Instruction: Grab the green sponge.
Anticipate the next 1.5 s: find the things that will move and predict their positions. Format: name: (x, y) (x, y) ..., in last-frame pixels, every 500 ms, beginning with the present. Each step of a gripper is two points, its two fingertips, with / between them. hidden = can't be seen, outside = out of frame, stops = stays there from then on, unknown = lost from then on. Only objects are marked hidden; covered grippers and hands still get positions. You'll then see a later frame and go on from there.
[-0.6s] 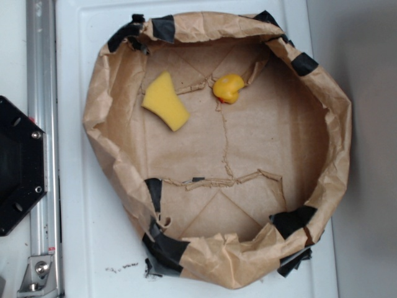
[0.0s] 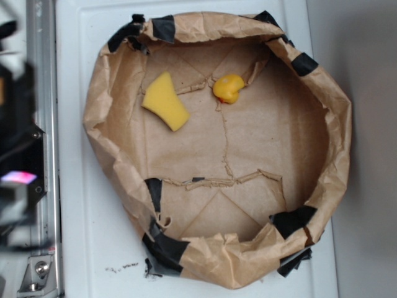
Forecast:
yellow-green sponge: (166, 102) (166, 102) (162, 107) (154, 118)
black robot gripper: outside (126, 119)/(127, 77) (158, 125)/(165, 90) (150, 129)/(159, 106)

